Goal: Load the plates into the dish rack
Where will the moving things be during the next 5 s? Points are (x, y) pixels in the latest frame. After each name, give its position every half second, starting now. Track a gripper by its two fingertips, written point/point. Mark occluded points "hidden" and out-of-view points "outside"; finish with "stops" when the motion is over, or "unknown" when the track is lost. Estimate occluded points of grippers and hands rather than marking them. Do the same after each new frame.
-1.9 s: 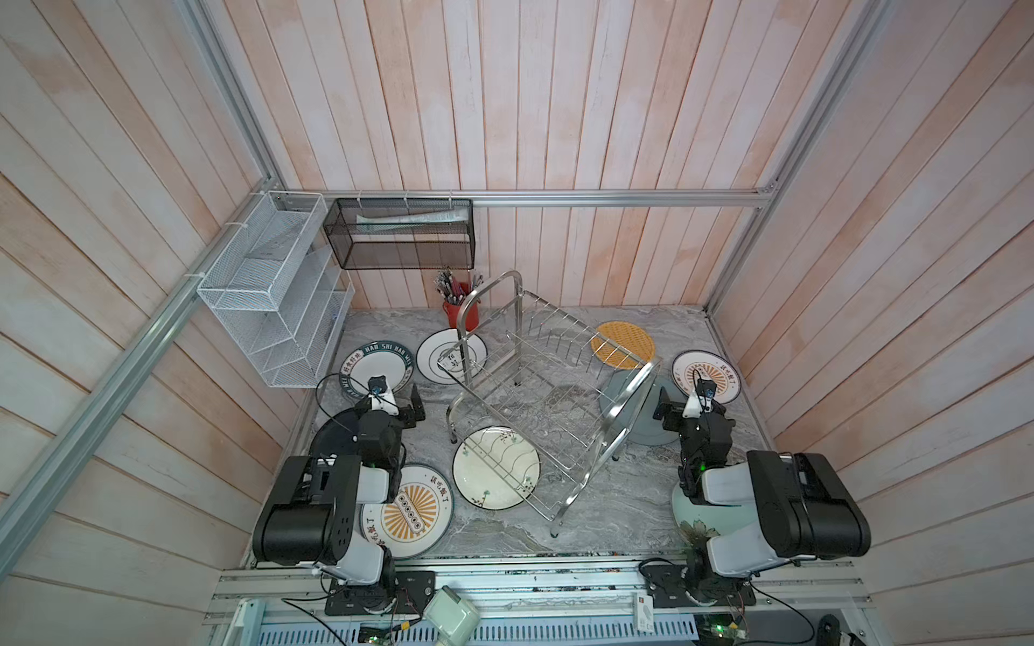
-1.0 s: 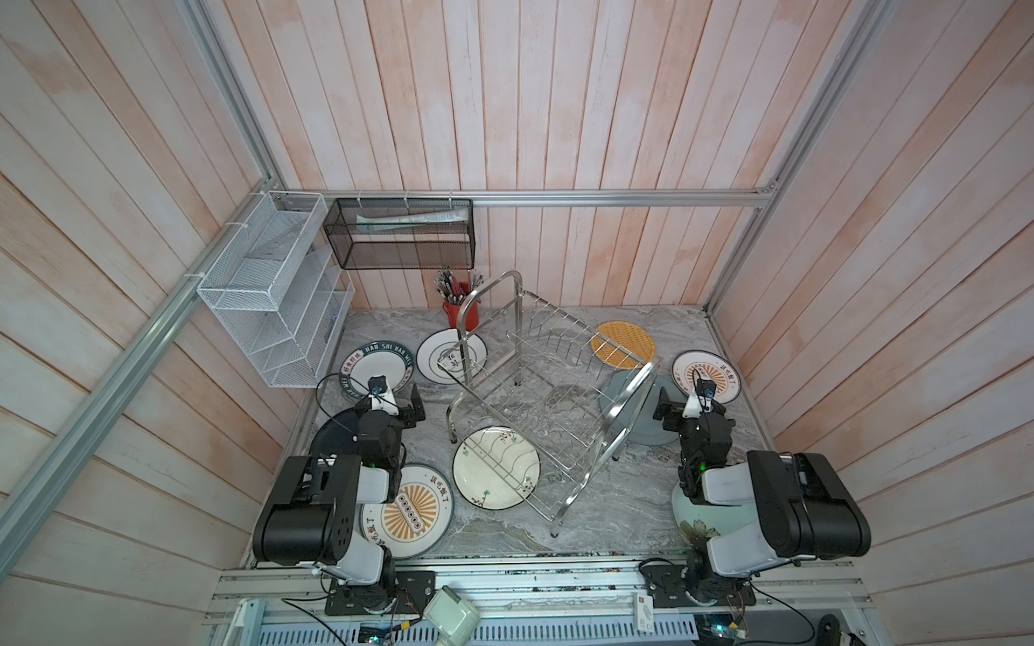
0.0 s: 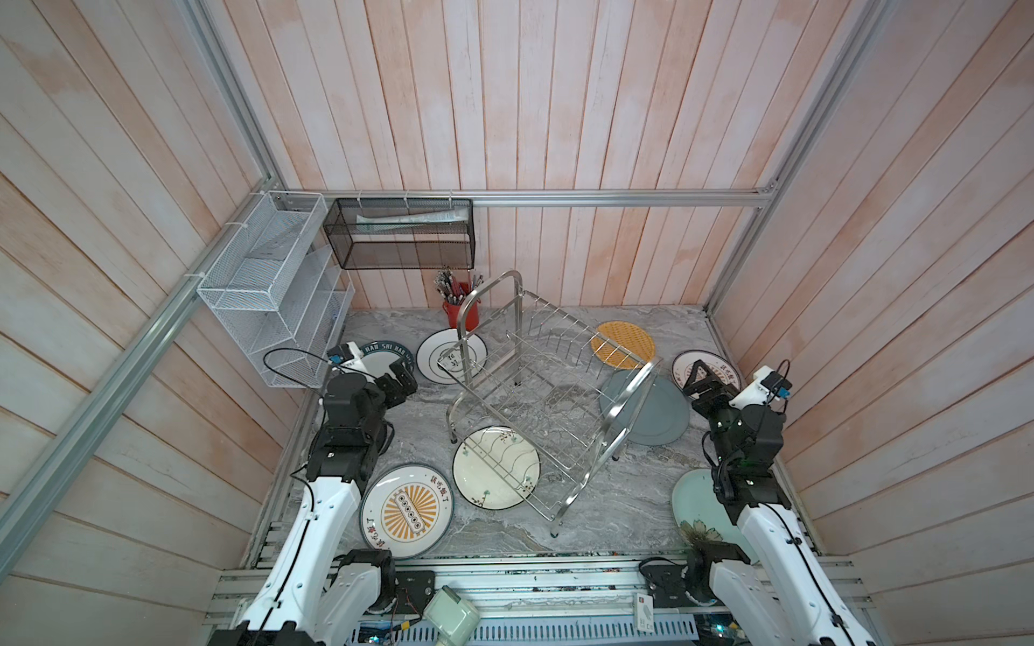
chrome wire dish rack: (548, 394) (548, 394) (548, 394) (547, 391) (543, 376) (548, 359) (559, 346) stops
robot's left gripper: (368, 376)/(405, 359) (442, 412)/(473, 410) (438, 416)/(471, 413) (446, 415)/(475, 412) (449, 409)/(477, 406) (464, 411)/(490, 409) (478, 402)/(507, 399) (458, 389)/(496, 385) (407, 410)/(431, 385) (434, 396)/(443, 375) (435, 381)/(440, 367)
robot's right gripper: (699, 362)/(728, 385) (655, 420)/(666, 429) (616, 446)/(627, 453) (613, 438)/(626, 446) (610, 402)/(624, 409) (610, 367)/(622, 374) (613, 336)/(625, 344) (616, 327)/(629, 337) (652, 320)/(673, 340) (659, 344)/(682, 362) (659, 359)/(682, 374)

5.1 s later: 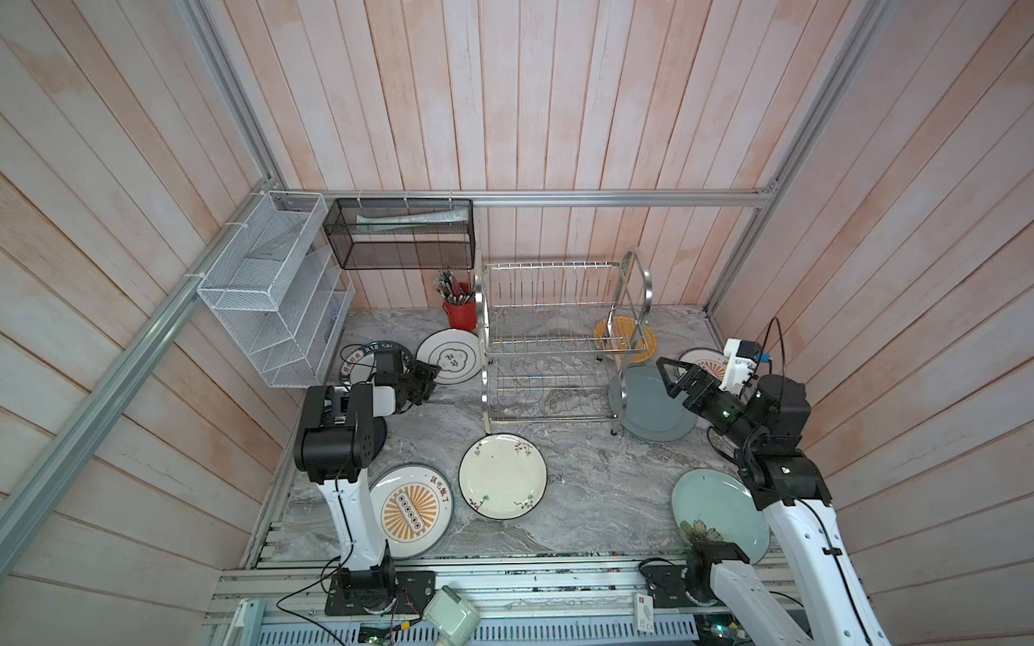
white plate with thin dark rings: (451, 355) (451, 352) (441, 338) (416, 349) (405, 381) (416, 405) (426, 408) (425, 410) (425, 417) (435, 398) (420, 328)
robot's left gripper: (436, 380)/(440, 367) (436, 372)/(436, 372) (425, 358)/(426, 357) (392, 366)/(393, 365) (377, 401)/(378, 399) (393, 425)/(394, 423) (407, 421)/(409, 420) (402, 424)/(404, 423) (401, 432)/(404, 429) (370, 413)/(407, 375) (372, 394)/(410, 399)
robot's right gripper: (659, 360)/(683, 375) (663, 362)/(688, 377) (675, 354)/(699, 371) (656, 359)/(685, 364) (565, 409)/(600, 386) (480, 469)/(501, 424) (437, 471)/(446, 435) (436, 443)/(444, 425) (433, 450)/(434, 447) (444, 432)/(446, 429) (425, 379)/(428, 375)

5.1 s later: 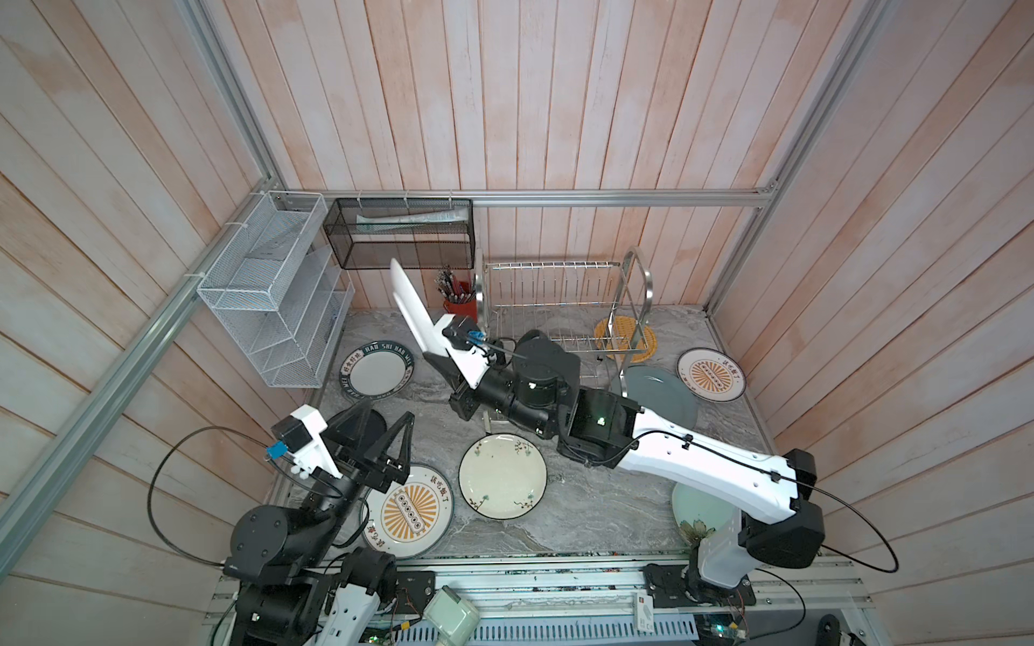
white plate with thin dark rings: (415, 312) (509, 224) (516, 259) (517, 275) (517, 279) (508, 279) (506, 282) (508, 284) (509, 286) (502, 292) (493, 291)
robot's left gripper: (371, 398)/(412, 412) (376, 415)/(418, 422) (385, 417)/(426, 421) stops
robot's right gripper: (425, 356)/(428, 352) (497, 247)/(501, 246) (504, 284)/(507, 284) (507, 288)/(511, 287) (507, 294)/(510, 293) (500, 295)/(504, 295) (495, 300)/(498, 299) (499, 301)/(503, 300) (498, 304)/(502, 304) (493, 310)/(502, 308) (485, 313)/(504, 308)

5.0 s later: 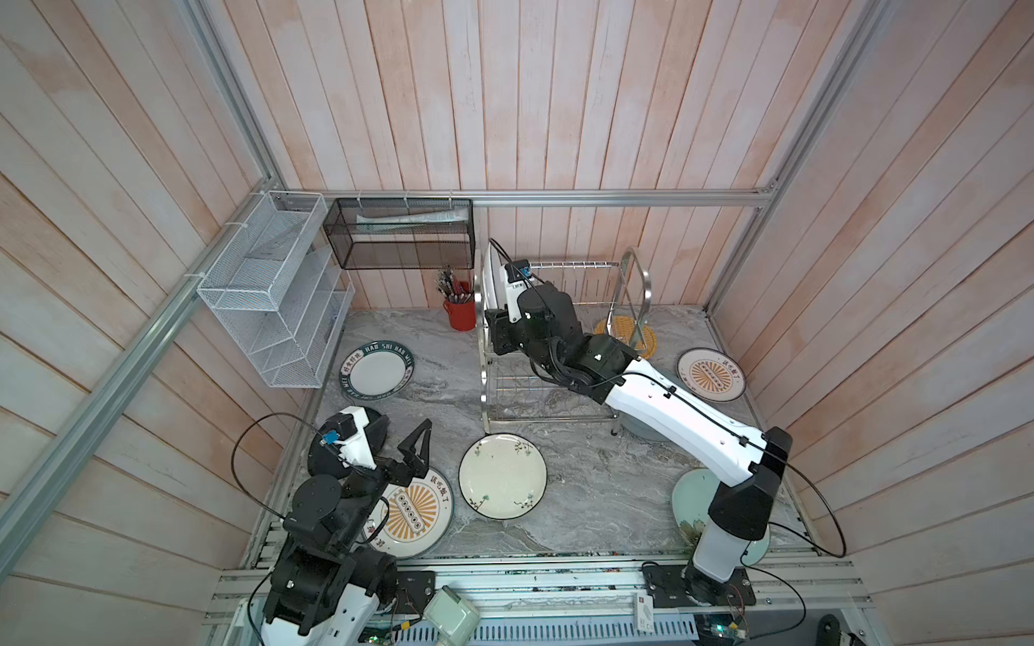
robot's left gripper: (389, 417)/(430, 422) (389, 417)/(430, 422) (392, 416)/(432, 420) (407, 417)/(446, 417) (398, 423)/(433, 406) (397, 420)/(405, 394) (391, 409)/(392, 388) (391, 404)/(390, 385) (391, 396)/(389, 384) stops
robot's right gripper: (484, 313)/(504, 308) (477, 314)/(506, 305) (507, 338)/(549, 319) (549, 424)/(582, 393) (534, 469)/(562, 429) (544, 475)/(572, 436) stops

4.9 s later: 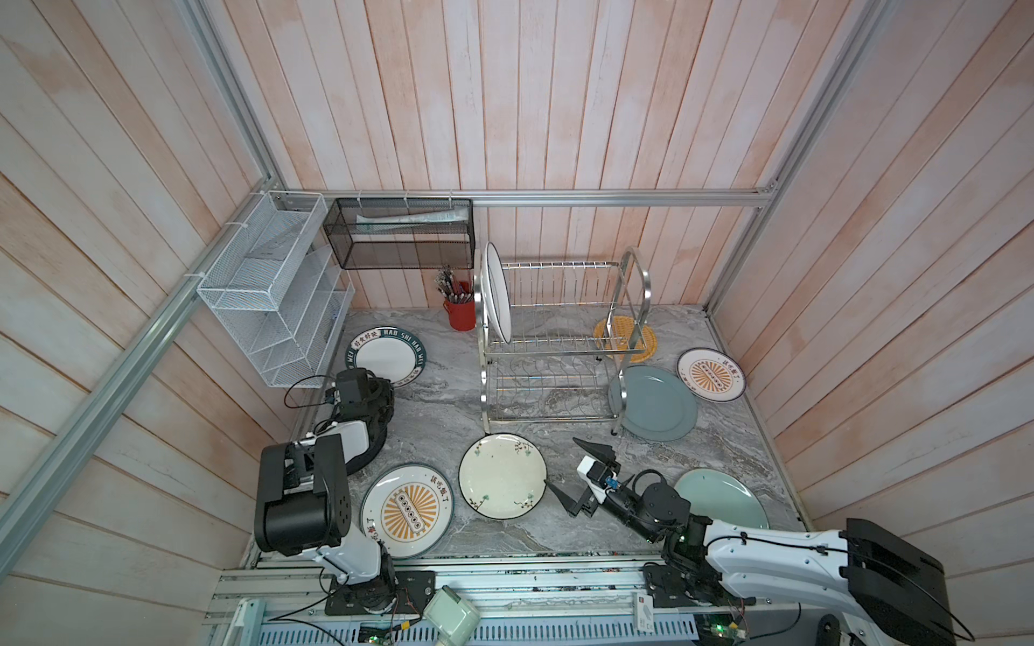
white plate with green lettered rim: (386, 357) (394, 373) (398, 402) (394, 414) (409, 404) (458, 398) (491, 408) (497, 415) stops
robot's left gripper: (389, 386)/(389, 384) (390, 405)/(390, 403) (392, 442)/(393, 440) (386, 456)/(386, 454) (390, 447)/(390, 445) (444, 433)/(445, 431) (469, 441)/(470, 439) (490, 454)/(491, 452) (487, 455)/(489, 453) (484, 456)/(485, 454) (483, 460)/(493, 448)
robot's right gripper: (545, 481)/(573, 440) (547, 477)/(576, 437) (549, 471)/(580, 434) (532, 470)/(561, 428) (524, 471)/(551, 427) (528, 470)/(556, 425) (510, 487)/(528, 440) (501, 476)/(512, 445) (505, 470)/(511, 453) stops

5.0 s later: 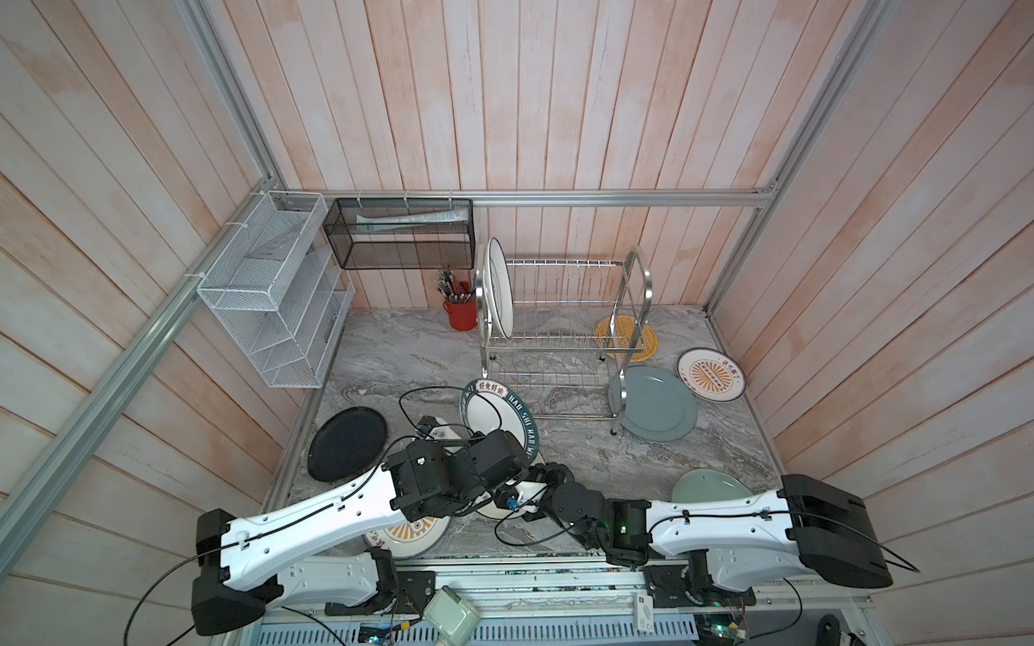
white plate with green lettered rim: (499, 423) (522, 402) (549, 396) (553, 389) (557, 383) (558, 370) (543, 331) (528, 292) (520, 266) (524, 265) (525, 275)
robot's left gripper: (483, 460)/(493, 448) (480, 456)/(511, 420) (460, 411)/(493, 387) (410, 407)/(454, 408) (420, 417)/(466, 427) (418, 425)/(462, 433) (384, 436)/(422, 444) (391, 440)/(431, 447) stops
robot's right gripper: (509, 464)/(511, 461) (526, 445)/(528, 442) (545, 432)/(547, 429) (563, 407)/(567, 404) (570, 393)/(573, 391) (569, 374)/(572, 372) (566, 285)/(569, 284) (535, 249)/(538, 249) (522, 248)/(524, 248) (528, 249)/(530, 250) (529, 260)/(532, 261)

